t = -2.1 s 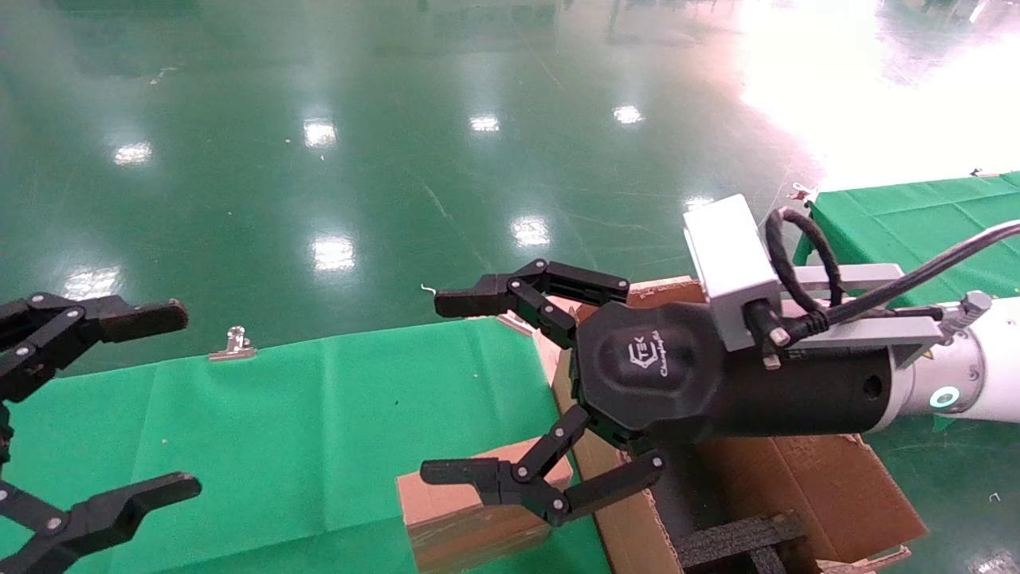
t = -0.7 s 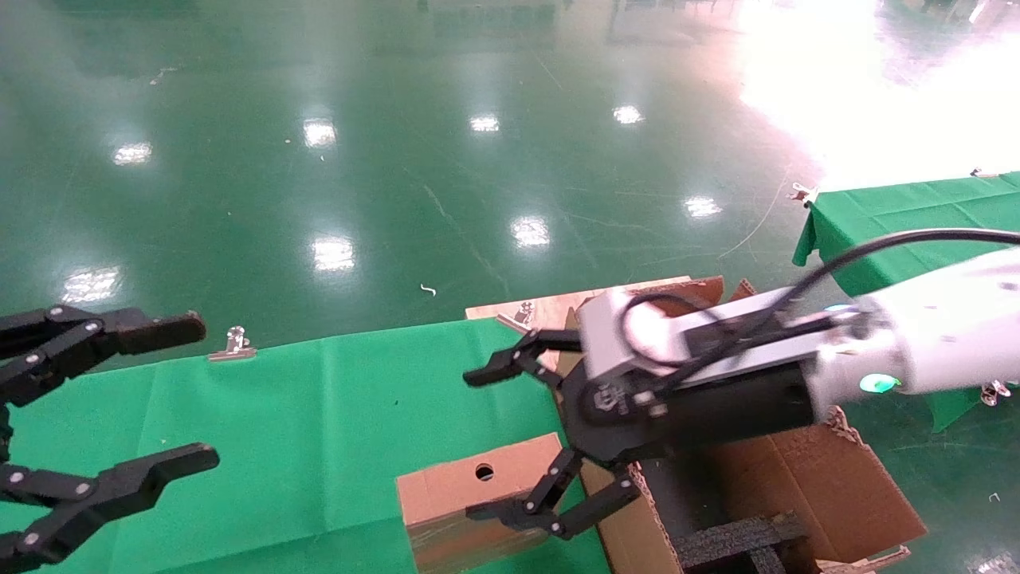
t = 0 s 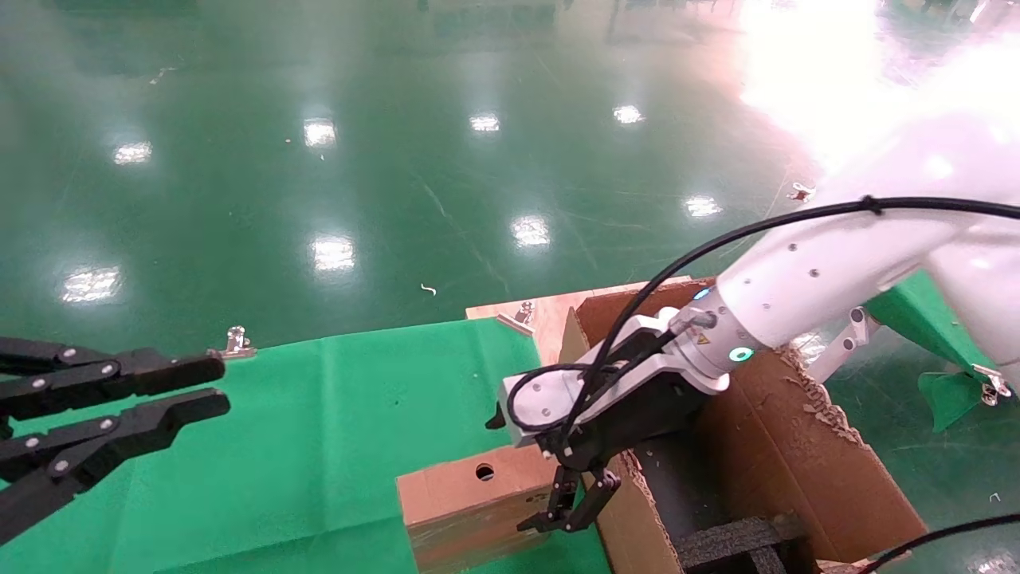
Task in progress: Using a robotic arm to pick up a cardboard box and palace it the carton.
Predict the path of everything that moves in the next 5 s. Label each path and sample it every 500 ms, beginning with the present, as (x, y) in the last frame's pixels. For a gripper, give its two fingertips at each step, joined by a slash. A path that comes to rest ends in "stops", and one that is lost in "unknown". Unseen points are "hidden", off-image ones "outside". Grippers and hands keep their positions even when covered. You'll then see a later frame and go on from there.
small cardboard box: (486, 507) (486, 507) (487, 508) (488, 510) (480, 489) (482, 385) (562, 264) (756, 298) (796, 341) (801, 356) (806, 374)
robot's left gripper: (104, 427)/(100, 387) (105, 411)/(105, 401) (105, 417)/(103, 395) (98, 448)/(91, 371) (78, 486)/(69, 349) (66, 502)/(57, 343) stops
robot's right gripper: (524, 517)/(496, 438) (540, 517)/(505, 446) (539, 516)/(505, 449) (533, 511)/(507, 460) (519, 485)/(506, 458) (513, 348)/(504, 324) (610, 244)/(604, 220) (792, 295)/(790, 272) (825, 325)/(826, 304) (803, 342)/(812, 331) (824, 354)/(838, 349)

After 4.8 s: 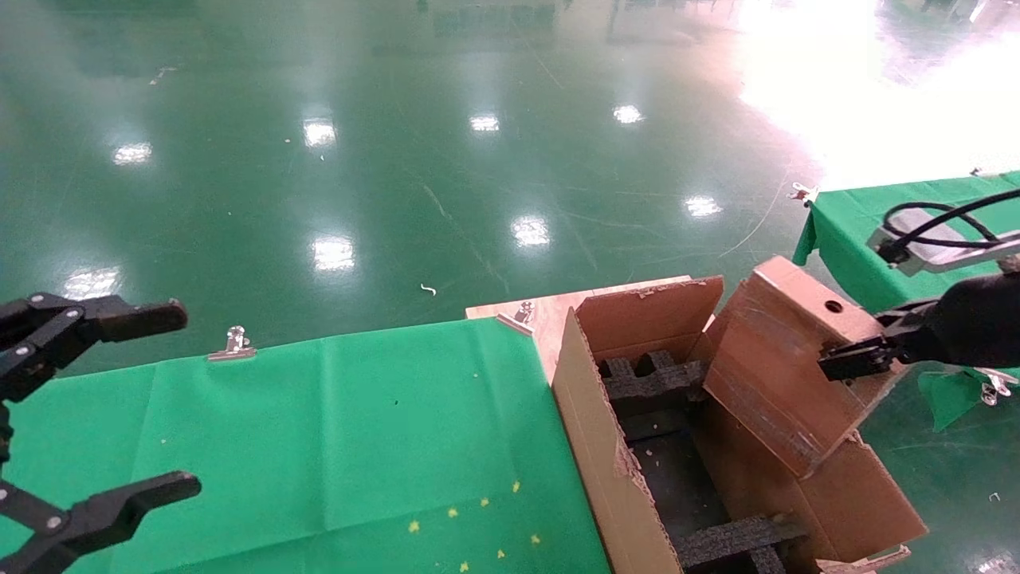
small cardboard box: (803, 365) (810, 387) (800, 381) (793, 400) (791, 415) (791, 412) (782, 404) (770, 415) (757, 425) (752, 443) (754, 462)
robot's right gripper: (818, 348)/(831, 340) (827, 364)/(841, 360) (820, 360)/(834, 357) (805, 369)/(818, 365) (807, 397)/(821, 394) (809, 384)/(824, 381) (808, 367)/(822, 364) (788, 371)/(801, 368) (769, 397)/(782, 394) (763, 435)/(775, 432) (760, 466)/(772, 463)

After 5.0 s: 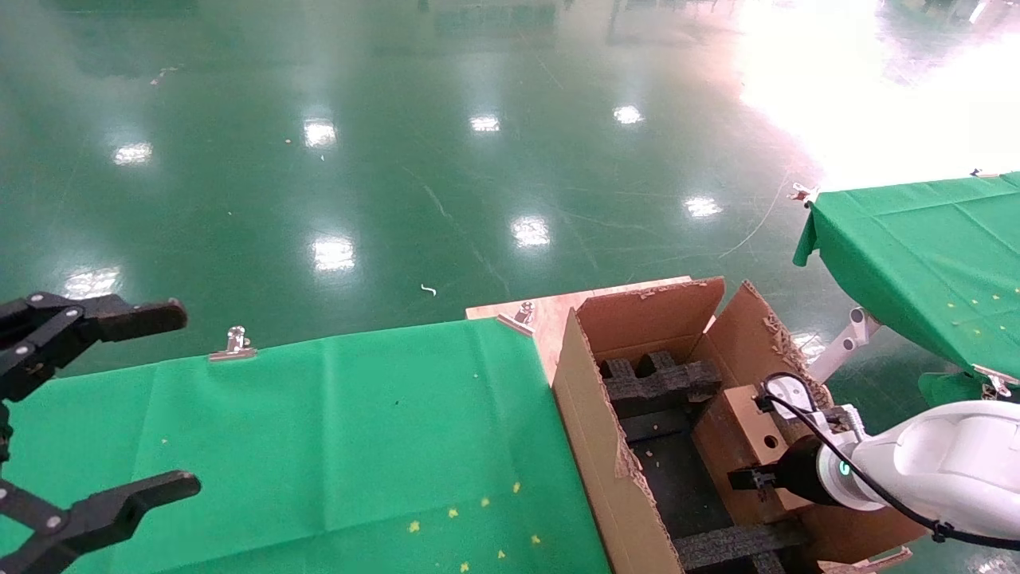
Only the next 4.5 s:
small cardboard box: (754, 462) (746, 461) (742, 457) (739, 452) (725, 465) stops
robot's right gripper: (760, 466)/(772, 463) (751, 462)/(762, 458) (744, 454)/(757, 450) (741, 434)/(768, 426) (702, 343)/(748, 332) (615, 256)/(669, 254) (587, 268)/(640, 263) (523, 323)/(571, 303) (461, 378)/(500, 332) (421, 426)/(444, 340)

